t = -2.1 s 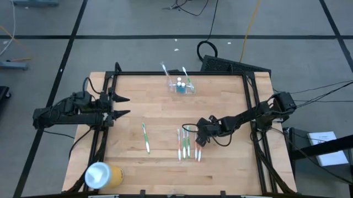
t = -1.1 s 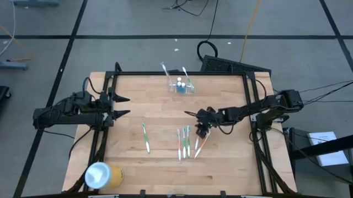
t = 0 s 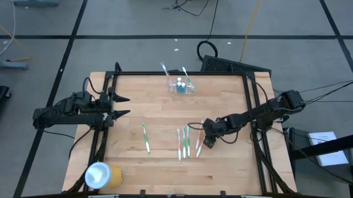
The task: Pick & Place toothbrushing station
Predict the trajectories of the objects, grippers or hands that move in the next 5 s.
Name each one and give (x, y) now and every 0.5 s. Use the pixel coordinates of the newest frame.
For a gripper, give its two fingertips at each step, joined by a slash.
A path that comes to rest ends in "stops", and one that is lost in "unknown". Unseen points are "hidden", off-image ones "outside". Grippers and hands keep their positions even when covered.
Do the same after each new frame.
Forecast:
orange and white toothbrush: (202, 144) (205, 140) (205, 140) (205, 140) (205, 140) (207, 141) (208, 141) (209, 144) (210, 146) stops
robot's right gripper: (205, 137)/(208, 132) (204, 126)/(207, 122) (208, 125)/(210, 121) (201, 125)/(202, 121) (202, 139)/(204, 136) (208, 138)/(210, 135) (204, 138)/(206, 134) (200, 145)/(201, 140) (205, 160)/(206, 156) (213, 155)/(216, 152) (207, 136)/(211, 133)

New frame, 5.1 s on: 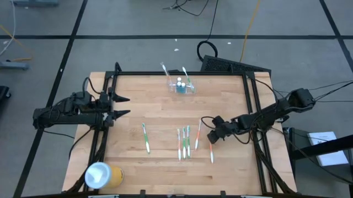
orange and white toothbrush: (211, 148) (210, 148) (210, 148) (215, 146) (209, 136) (202, 123) (200, 120) (198, 116) (196, 117) stops
robot's left gripper: (131, 100)/(131, 111) (131, 100)/(131, 111) (131, 100)/(131, 111) (131, 100)/(131, 111) (131, 100)/(131, 111) (131, 100)/(131, 111) (131, 100)/(131, 111) (139, 96)/(139, 108) (172, 102)/(172, 112) (196, 111)/(195, 122) (198, 109)/(198, 119)
robot's right gripper: (207, 136)/(211, 134) (209, 139)/(213, 136) (213, 137)/(216, 135) (208, 136)/(209, 135) (200, 127)/(200, 126) (196, 116)/(197, 115) (195, 114)/(196, 112) (195, 109)/(196, 107) (193, 110)/(193, 108) (193, 113)/(193, 111) (193, 113)/(193, 111)

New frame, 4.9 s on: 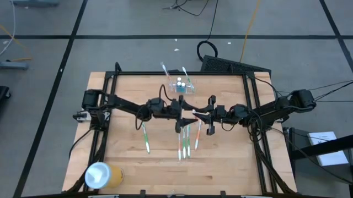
orange and white toothbrush: (196, 118) (196, 118) (196, 118) (186, 103) (168, 80) (168, 77) stops
robot's left gripper: (199, 110)/(198, 120) (198, 111)/(198, 115) (198, 113)/(198, 114) (190, 99)/(190, 99) (165, 68)/(166, 68) (167, 68)/(167, 68) (167, 70)/(167, 70) (166, 72)/(167, 72) (166, 73)/(167, 74) (165, 72)/(166, 72) (167, 73)/(169, 78)
robot's right gripper: (193, 113)/(193, 111) (193, 113)/(193, 111) (193, 114)/(193, 110) (202, 112)/(203, 104) (202, 110)/(204, 102) stops

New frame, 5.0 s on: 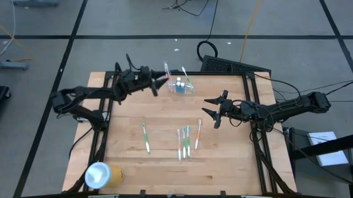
green and white toothbrush: (146, 138) (146, 138) (146, 138) (146, 138) (145, 138) (138, 136) (157, 126) (180, 115) (186, 113) (189, 112) (189, 112)
robot's left gripper: (167, 73)/(169, 78) (158, 112)/(159, 118) (140, 121)/(146, 124) (139, 126)/(145, 129) (139, 126)/(144, 128) (141, 126)/(143, 127) (163, 119)/(164, 120) (187, 110)/(188, 112) (190, 107)/(190, 109) (193, 107)/(194, 110) (193, 107)/(194, 110)
robot's right gripper: (202, 107)/(204, 100) (202, 108)/(204, 100) (202, 108)/(204, 101) (202, 108)/(204, 101) (202, 108)/(204, 101) (202, 108)/(204, 101) (202, 108)/(204, 101) (195, 114)/(196, 107) (188, 114)/(189, 107) (188, 113)/(189, 106) (188, 110)/(188, 109)

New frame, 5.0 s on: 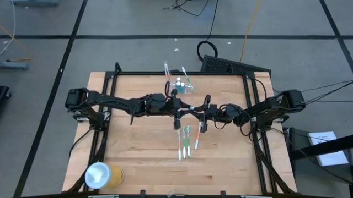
green and white toothbrush: (189, 112) (189, 112) (187, 110) (190, 100) (189, 81) (190, 76) (189, 80) stops
robot's left gripper: (193, 107)/(194, 110) (193, 105)/(193, 108) (182, 95)/(184, 105) (172, 90)/(175, 100) (165, 84)/(169, 93) (164, 84)/(168, 93) (164, 85)/(168, 93) (164, 85)/(168, 93) (164, 86)/(168, 93) (164, 86)/(168, 93) (165, 89)/(169, 96)
robot's right gripper: (188, 110)/(188, 109) (188, 110)/(188, 109) (187, 110)/(187, 109) (189, 97)/(189, 97) (188, 74)/(188, 74) (190, 72)/(190, 72) (187, 77)/(188, 77) (187, 78)/(188, 76) (182, 85)/(183, 82) (180, 123)/(178, 120) (189, 145)/(187, 143)

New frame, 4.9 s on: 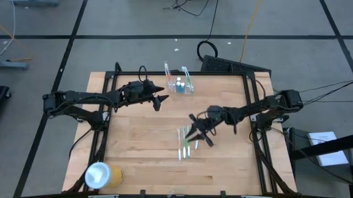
robot's left gripper: (165, 88)/(169, 95) (166, 92)/(171, 99) (168, 92)/(172, 100) (168, 92)/(172, 100) (169, 92)/(172, 99) (169, 93)/(172, 101) stops
robot's right gripper: (187, 142)/(185, 139) (182, 128)/(183, 123) (194, 120)/(199, 116) (195, 124)/(200, 120) (193, 133)/(196, 128) (195, 146)/(197, 141) (199, 138)/(202, 133) (207, 144)/(209, 139) (209, 133)/(213, 128) (207, 130)/(211, 127) (203, 123)/(207, 120)

